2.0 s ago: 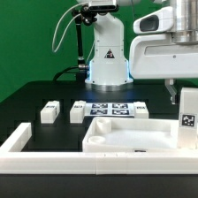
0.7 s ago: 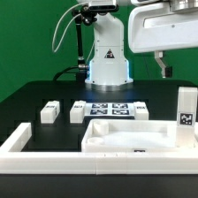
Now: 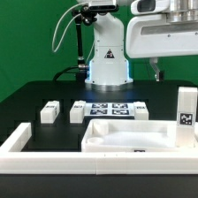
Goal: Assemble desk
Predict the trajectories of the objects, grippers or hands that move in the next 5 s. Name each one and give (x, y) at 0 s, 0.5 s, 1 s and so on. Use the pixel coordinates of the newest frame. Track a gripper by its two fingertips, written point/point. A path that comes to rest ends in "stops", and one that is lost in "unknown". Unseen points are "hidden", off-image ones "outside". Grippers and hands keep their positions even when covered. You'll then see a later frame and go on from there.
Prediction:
white desk leg: (141, 112) (141, 112) (141, 112) (141, 112) (141, 112) (141, 112) (141, 112) (141, 112) (142, 112) (139, 102) (133, 87)
gripper: (165, 79)/outside (162, 83)/(196, 80) (138, 97)/(168, 95) (134, 103)/(162, 102) (135, 105)/(163, 103) (133, 110)/(160, 109) (131, 112)/(157, 111) (129, 115)/(155, 115) (136, 115)/(148, 115) (136, 104)/(148, 104) (126, 94)/(139, 93)

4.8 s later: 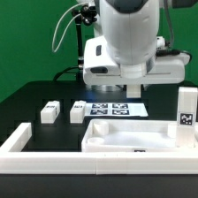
white desk leg: (133, 87) (133, 86) (118, 85) (104, 84) (93, 85) (92, 91) (91, 98) (94, 105) (96, 111) (96, 114) (96, 115)
gripper: (128, 89)/(140, 89) (126, 87)/(139, 86) (109, 73)/(124, 71) (96, 64)/(113, 62) (85, 62)/(102, 62) (85, 67)/(102, 67) (83, 76)/(100, 77) (86, 85)/(103, 86) (89, 91)/(105, 91) (88, 94)/(104, 95) (78, 94)/(114, 96)

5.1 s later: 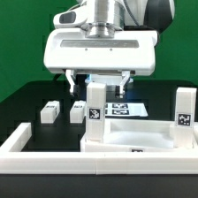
white desk top: (142, 140) (142, 140) (142, 140) (142, 140) (143, 141) (145, 141) (147, 142) stops
white desk leg: (96, 115) (96, 115) (96, 115) (95, 115) (95, 114) (99, 115) (102, 116) (104, 116) stops
white desk leg: (185, 118) (185, 118) (185, 118) (185, 118) (186, 118) (190, 118) (194, 118) (195, 118) stops
gripper: (78, 94)/(114, 96) (72, 88)/(108, 89) (83, 89)/(119, 86) (72, 100)/(108, 98) (84, 100)/(99, 100) (88, 100)/(99, 100) (102, 102)/(103, 103) (96, 100)/(120, 100) (89, 102)/(124, 99) (98, 103)/(117, 101) (103, 102)/(112, 104)

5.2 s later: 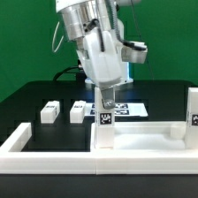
gripper: (106, 104)/(110, 106) (99, 105)/(112, 107) (90, 107)/(122, 104) (88, 108)/(120, 103) (94, 107)/(110, 106) (104, 105)/(109, 107) (100, 105)/(114, 108) (86, 107)/(119, 106) (90, 109)/(127, 104) (95, 107)/(112, 106) (103, 104)/(113, 107)

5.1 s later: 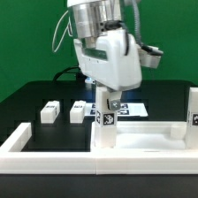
white desk top: (148, 142) (149, 141) (148, 140) (147, 140) (145, 142) (145, 142) (145, 142) (145, 142) (145, 142) (145, 141) (144, 140)
white desk leg: (106, 118) (106, 117) (103, 117) (101, 118) (101, 119) (101, 119) (101, 119) (101, 119) (101, 119) (100, 118) (100, 117)
white desk leg: (196, 118) (196, 118) (196, 118) (194, 118) (193, 118) (193, 118) (193, 118) (193, 118) (193, 118) (192, 118) (191, 117)
gripper: (106, 104)/(114, 107) (110, 103)/(110, 108) (109, 104)/(106, 108) (108, 104)/(103, 109) (120, 85)/(111, 92) (126, 77)/(119, 84) (140, 88)/(137, 97) (142, 90)/(141, 100) (134, 112)/(137, 124) (139, 119)/(141, 130) (140, 124)/(140, 125)

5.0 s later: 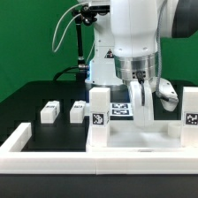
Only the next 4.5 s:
white desk top: (144, 140) (144, 140) (139, 139) (140, 136) (142, 133) (143, 131) (142, 129) (135, 129) (126, 131) (126, 134)
white desk leg: (100, 117) (100, 117) (102, 119) (127, 118) (151, 116) (172, 114) (182, 109) (178, 105) (168, 104) (168, 105)
white desk leg: (191, 117) (191, 117) (188, 113) (179, 108) (169, 103) (159, 98) (143, 96) (123, 96) (101, 99) (96, 102)
gripper: (140, 124)/(140, 125) (140, 124)/(140, 125) (130, 123)/(130, 124) (115, 121)/(117, 122) (106, 121)/(108, 121) (105, 124)/(108, 124) (105, 128)/(108, 127) (103, 130)/(105, 130) (115, 141)/(116, 140) (112, 140)/(113, 140)

